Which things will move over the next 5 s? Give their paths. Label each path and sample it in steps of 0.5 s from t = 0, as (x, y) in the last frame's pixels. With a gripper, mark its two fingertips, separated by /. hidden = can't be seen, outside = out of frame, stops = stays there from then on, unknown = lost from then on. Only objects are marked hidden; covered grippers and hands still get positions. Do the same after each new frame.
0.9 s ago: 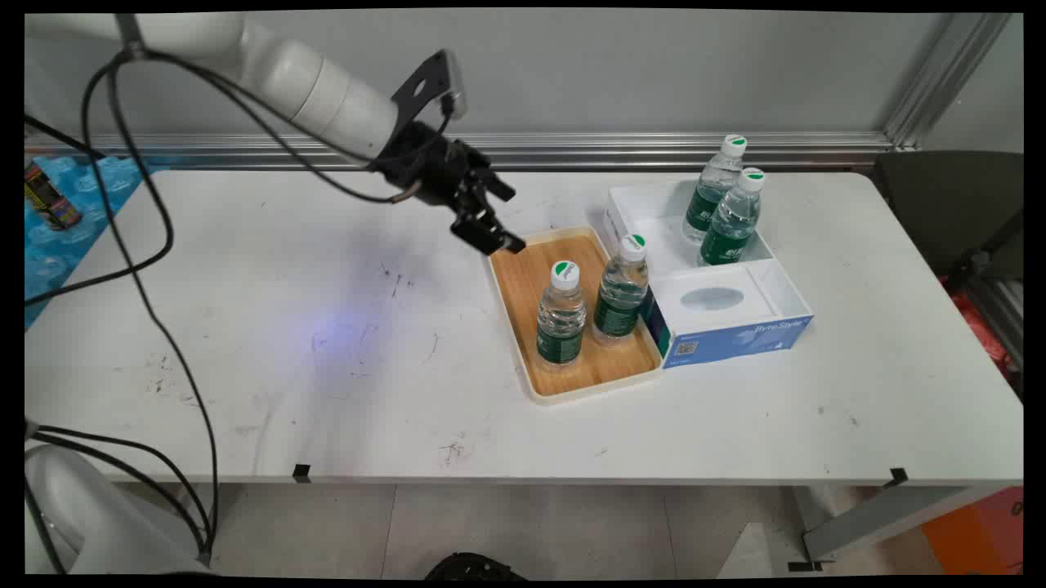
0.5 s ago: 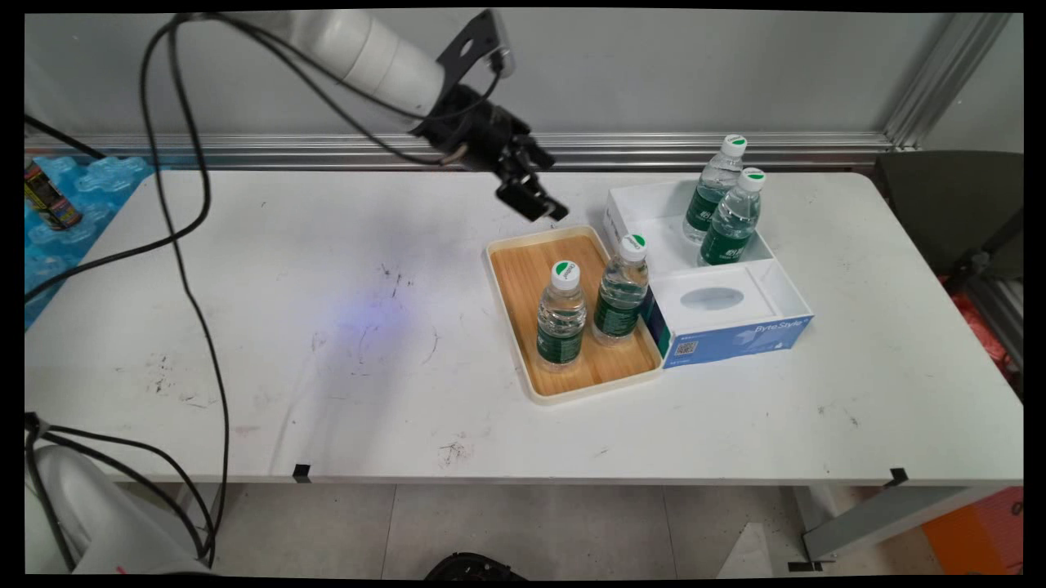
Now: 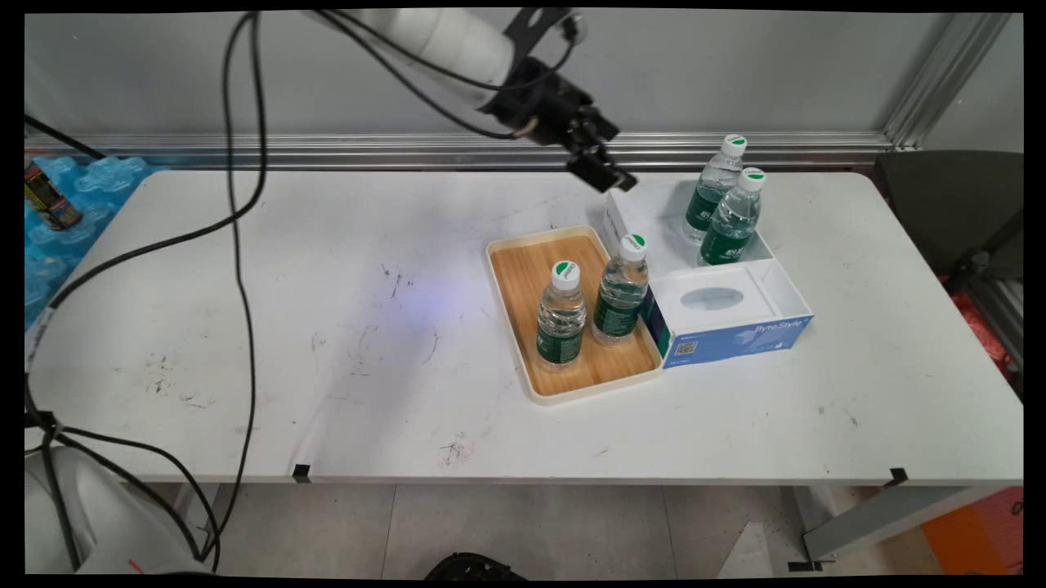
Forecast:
clear water bottle with green label: (732, 220) (732, 220) (732, 220) (732, 220) (732, 220) (732, 220) (735, 215) (739, 208) (740, 199) (721, 169) (685, 147)
black robot gripper: (631, 185)/(615, 132) (692, 183)/(671, 132) (727, 196)/(705, 146) (745, 206)/(722, 157) (750, 214)/(728, 165) (753, 222)/(732, 171) (757, 213)/(737, 168) (761, 203)/(741, 165) (763, 190)/(743, 158) (746, 159)/(728, 126) (712, 135)/(695, 104)

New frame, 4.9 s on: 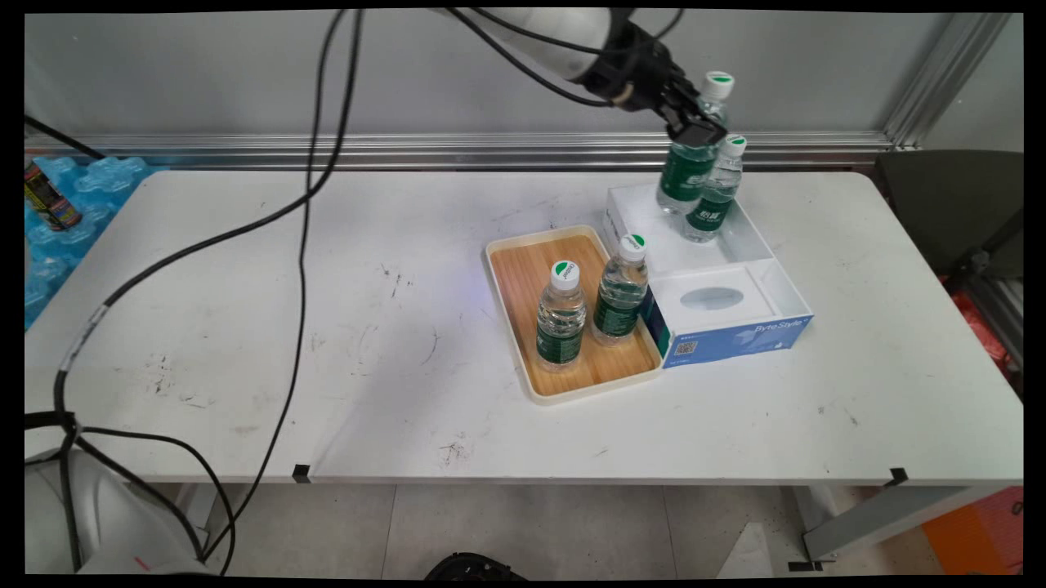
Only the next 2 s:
clear water bottle with green label: (693, 145) (631, 159) (582, 185) (584, 205) (585, 222)
black robot gripper: (721, 134)/(703, 103) (655, 146)/(644, 113) (601, 176)/(592, 144) (601, 197)/(592, 164) (601, 216)/(592, 181)

